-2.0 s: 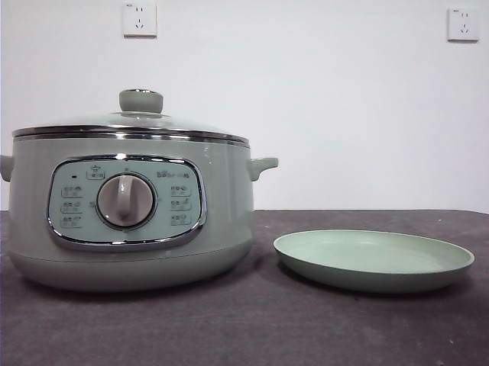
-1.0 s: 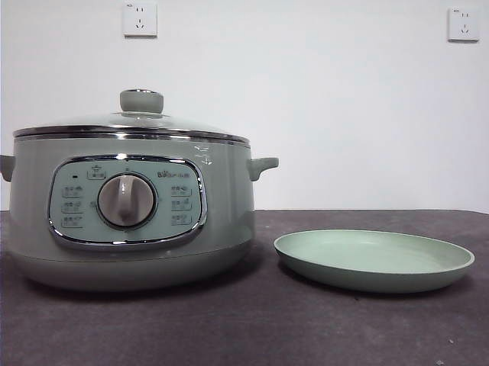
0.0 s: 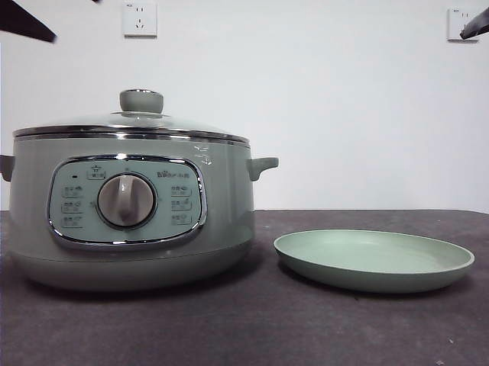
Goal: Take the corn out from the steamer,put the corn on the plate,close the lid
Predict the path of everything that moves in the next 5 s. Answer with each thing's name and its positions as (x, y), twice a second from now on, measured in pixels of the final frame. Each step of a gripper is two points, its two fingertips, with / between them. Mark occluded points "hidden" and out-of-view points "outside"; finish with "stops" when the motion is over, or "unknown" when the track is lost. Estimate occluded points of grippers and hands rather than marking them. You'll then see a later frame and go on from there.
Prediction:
glass lid with knob: (131, 120) (131, 120) (131, 120) (111, 60) hidden hidden hidden hidden hidden (53, 0) (60, 0)
yellow corn cob: hidden hidden hidden hidden hidden hidden hidden hidden (154, 139) (237, 75) (322, 48)
left gripper: (55, 39)/(98, 1) (105, 68)/(151, 44) (123, 100)/(160, 91) (104, 42)/(133, 40) outside outside outside outside outside outside outside
right gripper: (443, 0)/(461, 37) (449, 0)/(466, 43) (451, 0)/(467, 45) (387, 0)/(411, 41) (234, 29)/(280, 73) (140, 100)/(197, 125) (123, 179)/(182, 187) (135, 202)/(168, 200) (143, 156)/(169, 149) (224, 84)/(252, 73) (307, 59)/(337, 43)

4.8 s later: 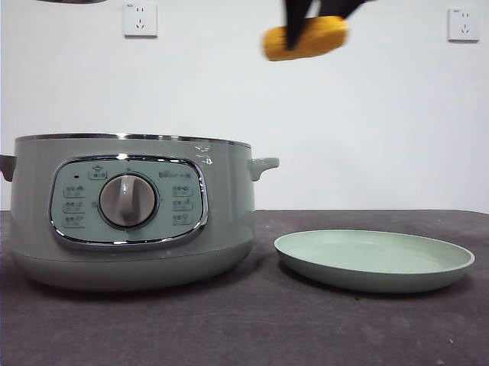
glass lid with knob: (57, 0) (64, 0) (65, 0) (59, 1) (60, 3) (79, 15) (105, 50) (125, 95) (136, 118) (132, 121) (130, 121)
yellow corn cob: (305, 39) (352, 63) (368, 136) (364, 211) (368, 241) (372, 248) stops
left gripper: outside outside outside outside outside outside (107, 38)/(144, 38) (122, 72)/(157, 72) (130, 105)/(162, 101) (126, 110)/(158, 105) (119, 97)/(165, 89)
right gripper: (290, 50)/(319, 34) (335, 75)/(366, 57) (351, 153)/(376, 133) (347, 227)/(373, 211) (350, 257)/(377, 242) (339, 214)/(393, 210) (347, 130)/(415, 137) (372, 78)/(444, 88) (381, 75)/(452, 85) stops

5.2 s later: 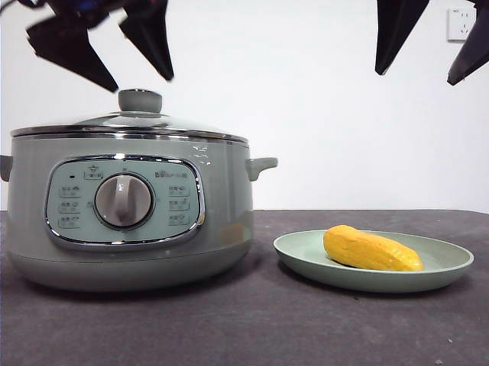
right gripper: (380, 74)/(451, 84) (419, 10)/(441, 17) (462, 8)/(465, 12) (465, 23)/(469, 29) (475, 46)/(480, 52) (477, 50)/(482, 56) (477, 50)/(482, 56) (478, 50)/(483, 56) (478, 50)/(483, 56) (478, 50)/(483, 56) outside

